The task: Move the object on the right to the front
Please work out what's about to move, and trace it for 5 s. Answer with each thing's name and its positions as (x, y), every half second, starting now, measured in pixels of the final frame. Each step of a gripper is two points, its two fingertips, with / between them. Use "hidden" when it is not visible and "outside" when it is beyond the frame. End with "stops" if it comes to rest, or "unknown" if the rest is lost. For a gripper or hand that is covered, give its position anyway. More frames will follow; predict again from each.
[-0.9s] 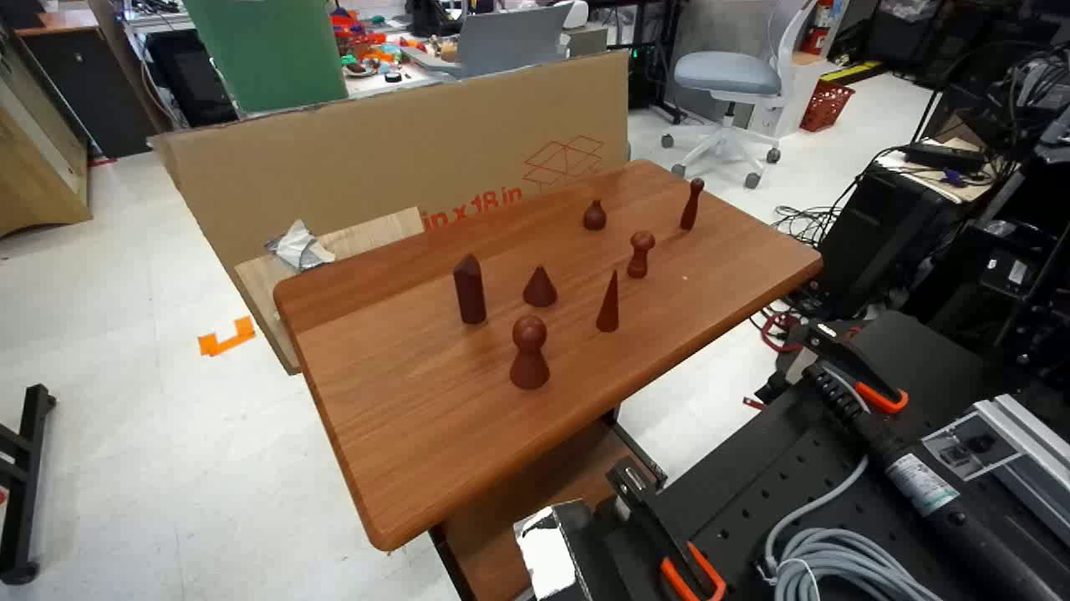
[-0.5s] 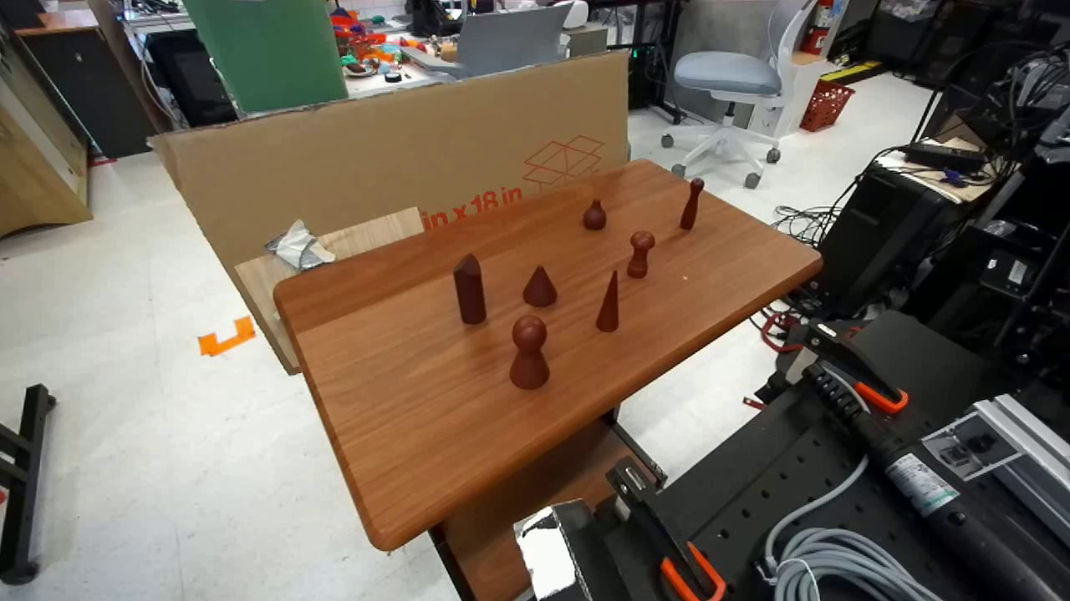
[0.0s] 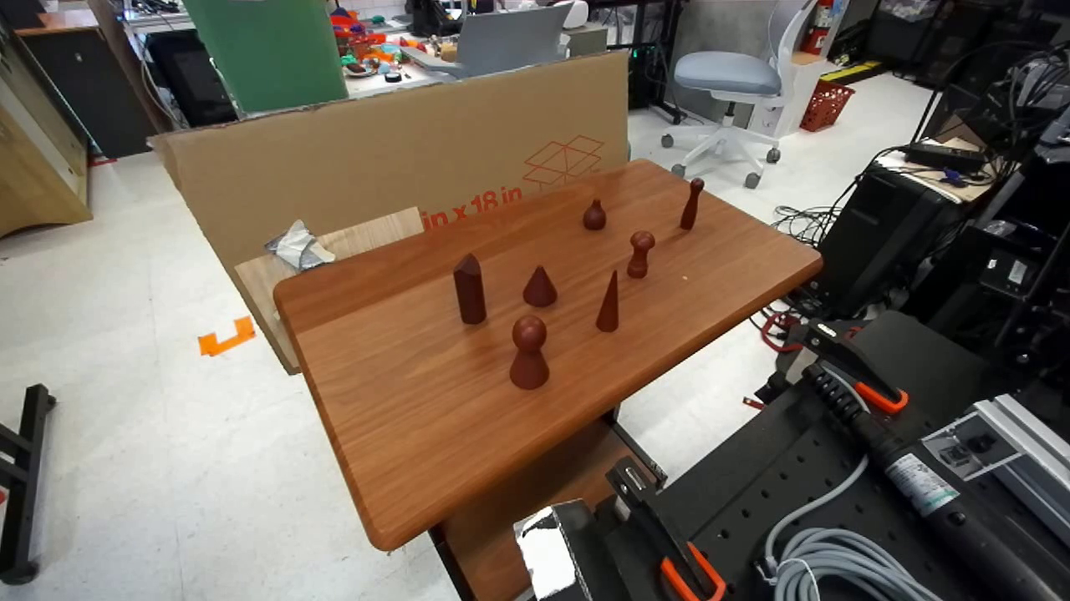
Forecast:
slender dark wooden peg: (690, 205) (690, 205) (690, 205) (690, 205) (690, 205) (701, 211) (712, 216) (723, 224) (734, 234) (746, 246) (749, 247)
gripper: outside (863, 16)/(764, 25) (788, 101)/(716, 113) (741, 159)/(682, 179) (717, 179)/(671, 199) (707, 194)/(691, 201) (724, 201)/(711, 207) (740, 212)/(728, 217) (751, 222)/(738, 228) (765, 234)/(752, 240) (766, 233)/(738, 245)

